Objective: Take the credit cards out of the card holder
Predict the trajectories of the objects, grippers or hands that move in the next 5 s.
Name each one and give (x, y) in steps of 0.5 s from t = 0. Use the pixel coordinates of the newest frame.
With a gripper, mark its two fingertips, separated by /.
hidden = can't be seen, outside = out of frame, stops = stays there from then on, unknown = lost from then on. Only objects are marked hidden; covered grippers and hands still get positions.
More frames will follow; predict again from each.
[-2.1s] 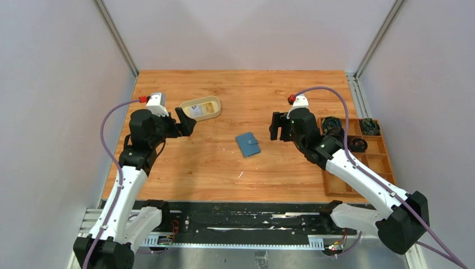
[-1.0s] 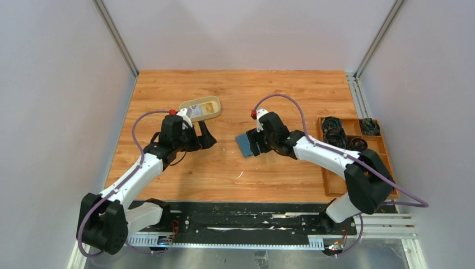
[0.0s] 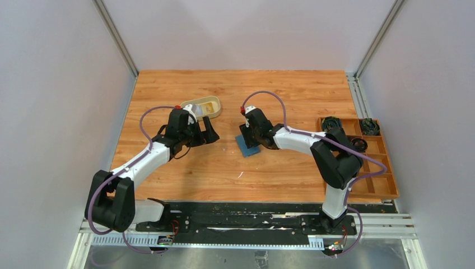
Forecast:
robot's left gripper: (202, 140)/(219, 136) (204, 140)/(221, 136) (215, 144)/(231, 140) (224, 148)/(240, 144) (228, 146)/(240, 143) (235, 144)/(240, 143) (239, 142)/(239, 142) (237, 142)/(237, 142) (226, 144)/(237, 143) (242, 142)/(255, 144) (238, 151)/(251, 153)
robot's right gripper: (247, 142)/(254, 139) (249, 139)/(249, 139) (248, 143)/(248, 143) (248, 141)/(253, 138) (252, 144)/(258, 140) (248, 150)/(257, 144) (249, 146)/(250, 146) (252, 146)/(252, 146) (261, 148)/(261, 148) (261, 147)/(261, 147) (262, 142)/(262, 142)

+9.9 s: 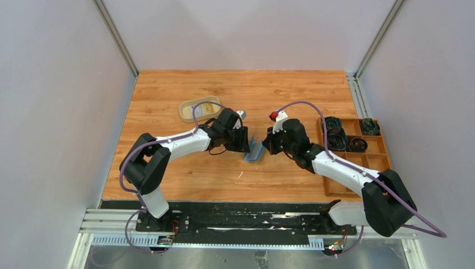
robot's left gripper: (243, 149)/(250, 150) (247, 150)/(247, 150) (242, 150)/(242, 150) (243, 148)/(243, 148) (239, 153)/(239, 153) (236, 154)/(236, 154) (235, 153)/(235, 153) (235, 153)/(235, 153) stops
robot's right gripper: (264, 142)/(264, 142) (264, 143)/(264, 143) (264, 144)/(264, 144) (260, 146)/(269, 142) (256, 146)/(265, 142) (253, 147)/(261, 145) (255, 153)/(263, 151) (254, 154)/(262, 152) (249, 150)/(257, 149) (241, 149)/(248, 147) (237, 149)/(245, 146)

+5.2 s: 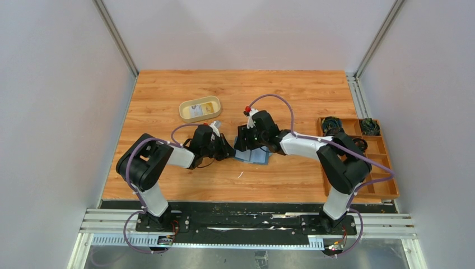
robot's right gripper: (235, 147)/(244, 144) (237, 147)/(246, 144) (236, 148)/(246, 144) (240, 148)/(250, 143) (241, 148)/(256, 139) (242, 146)/(258, 135) (245, 154)/(260, 146) (241, 153)/(255, 151) (241, 147)/(251, 151) (242, 145)/(248, 151) (243, 145)/(247, 150)

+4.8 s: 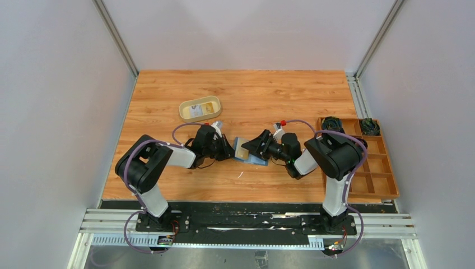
robot's right gripper: (242, 145)/(247, 151) (243, 144)/(247, 150) (241, 143)/(245, 149) (237, 142)/(239, 149) (238, 146)/(241, 152) (242, 149)/(246, 154) (246, 151)/(252, 155) (248, 152)/(253, 155) (253, 152)/(256, 154) (254, 152)/(257, 154) (251, 149)/(255, 152)

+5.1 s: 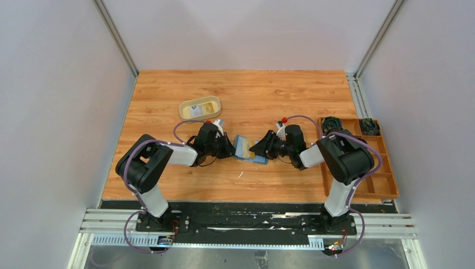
blue card holder: (252, 149) (252, 149) (252, 149) (251, 149) (239, 150) (225, 150) stops
gold credit card: (250, 149) (251, 149) (253, 149) (257, 147) (253, 131) (235, 102) (208, 96) (205, 102) (208, 106) (213, 108) (216, 109)
robot's left gripper: (238, 153)/(238, 153) (239, 153)/(239, 153) (239, 153)/(239, 153) (237, 153)/(237, 153) (224, 155)/(224, 155) (212, 157)/(212, 157) stops
robot's right gripper: (251, 149)/(255, 152) (253, 152)/(254, 153) (256, 153)/(256, 153) (263, 151)/(263, 151) (260, 133)/(260, 133) (240, 104)/(240, 104) (213, 96)/(213, 96) (210, 104)/(210, 104) (213, 110)/(213, 110) (220, 110)/(220, 110) (224, 114)/(224, 114)

